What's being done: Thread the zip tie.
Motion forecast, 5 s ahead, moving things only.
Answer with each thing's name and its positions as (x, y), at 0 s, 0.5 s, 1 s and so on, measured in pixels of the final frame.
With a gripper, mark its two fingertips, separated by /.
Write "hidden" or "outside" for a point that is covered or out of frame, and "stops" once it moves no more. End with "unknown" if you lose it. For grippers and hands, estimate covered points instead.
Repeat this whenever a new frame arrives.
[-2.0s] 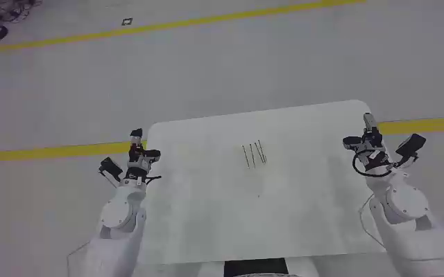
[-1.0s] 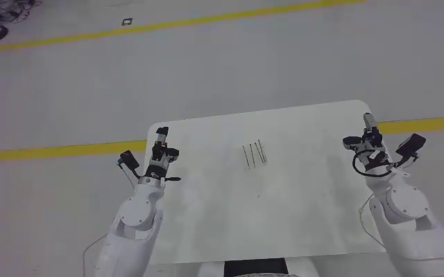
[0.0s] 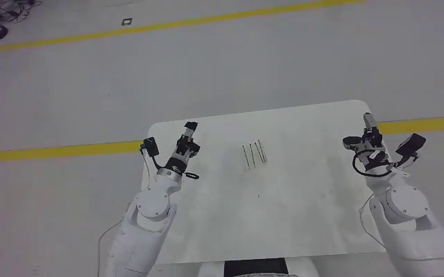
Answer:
robot's left gripper: (191, 144)/(192, 122) (210, 150)/(216, 128) (226, 147)/(241, 129) (240, 152)/(266, 139) (235, 147)/(269, 147) (238, 147)/(273, 150) (242, 154)/(278, 163) (241, 154)/(277, 160) (242, 148)/(277, 153) (239, 149)/(274, 155) (239, 150)/(274, 156)

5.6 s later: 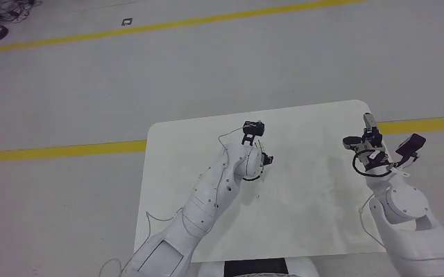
robot's left gripper: (242, 154)/(273, 161) (246, 154)/(266, 156) (250, 156)/(262, 156) (251, 157)/(262, 157) (251, 155)/(260, 154) (250, 154)/(259, 154) (249, 155)/(258, 155) (248, 155)/(257, 155) (252, 155)/(253, 155) (253, 154)/(253, 154) (256, 153)/(256, 153)

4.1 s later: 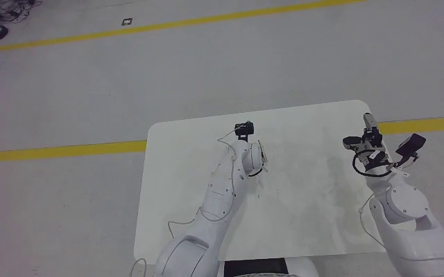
black zip tie: hidden hidden hidden (265, 162) (270, 167) (271, 166) (270, 174) (272, 184) (272, 193) (272, 197) (272, 198)
robot's left gripper: (252, 154)/(253, 154) (253, 153)/(253, 153) (257, 153)/(257, 153) (263, 161)/(263, 161) (272, 167)/(272, 168) (271, 167)/(271, 167) (272, 170)/(272, 170) (274, 191)/(274, 191) (274, 193)/(274, 193) (272, 199)/(272, 199) (273, 198)/(273, 198)
robot's right gripper: (366, 114)/(346, 140) (366, 114)/(346, 140) (366, 114)/(346, 140) (366, 114)/(346, 140) (366, 114)/(346, 140) (366, 114)/(346, 140) (346, 121)/(331, 145) (307, 143)/(299, 163) (302, 149)/(292, 168) (283, 158)/(274, 174) (279, 166)/(272, 179)

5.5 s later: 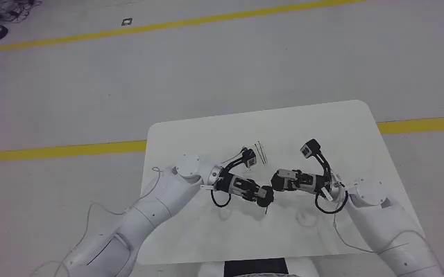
black zip tie: (271, 197) (271, 197) (272, 196) (271, 196) (271, 197) (271, 196) (272, 180) (273, 171) (273, 167) (273, 164) (274, 156)
robot's left gripper: (272, 198)/(272, 198) (272, 198)/(272, 198) (274, 197)/(274, 197) (273, 198)/(273, 198) (273, 198)/(273, 198) (273, 199)/(273, 197) (266, 195)/(267, 183) (263, 182)/(258, 167) (263, 174)/(253, 159) (261, 167)/(251, 153) (262, 166)/(253, 151)
robot's right gripper: (278, 172)/(270, 182) (273, 175)/(268, 181) (269, 178)/(267, 181) (269, 179)/(268, 181) (269, 180)/(269, 180) (269, 179)/(269, 180) (272, 168)/(272, 168) (278, 156)/(278, 156) (282, 150)/(282, 151) (281, 150)/(280, 151) (285, 146)/(284, 146)

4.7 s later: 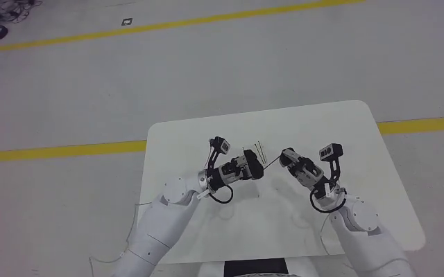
black zip tie: (273, 162) (273, 155) (268, 155) (266, 155) (264, 155) (267, 152) (265, 153) (262, 156) stops
robot's left gripper: (261, 167)/(251, 153) (262, 163)/(254, 149) (261, 160)/(254, 147) (262, 158)/(254, 145) (262, 157)/(254, 144) (261, 158)/(255, 144) (265, 161)/(261, 147) (265, 160)/(262, 148) (264, 159)/(260, 147) stops
robot's right gripper: (281, 150)/(281, 151) (284, 144)/(283, 144) (278, 146)/(277, 146) (275, 146)/(275, 146) (272, 148)/(272, 148) (279, 142)/(278, 143) (275, 144)/(274, 144) (271, 147)/(271, 147) (270, 149)/(269, 149) stops

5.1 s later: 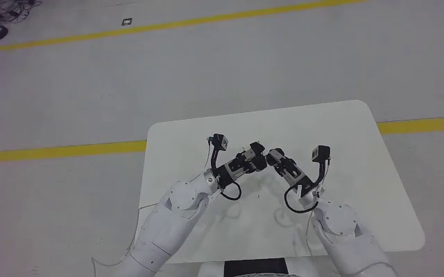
black zip tie: (259, 157) (259, 157) (260, 156) (261, 155) (262, 154) (262, 153) (262, 153) (262, 153) (262, 153) (255, 153) (250, 152)
robot's left gripper: (262, 158)/(258, 145) (263, 159)/(259, 146) (264, 158)/(261, 146) (264, 156)/(263, 146) (266, 154)/(265, 147) (267, 152)/(267, 149) (267, 152)/(267, 151) (266, 152)/(266, 151) (266, 152)/(266, 152) (263, 150)/(263, 150) (256, 151)/(256, 151)
robot's right gripper: (268, 150)/(268, 151) (267, 151)/(267, 151) (266, 151)/(266, 151) (266, 150)/(266, 150) (267, 149)/(267, 149) (267, 148)/(267, 148) (268, 147)/(268, 147) (267, 147)/(267, 148) (267, 148)/(267, 148) (278, 142)/(273, 150) (299, 138)/(287, 153)

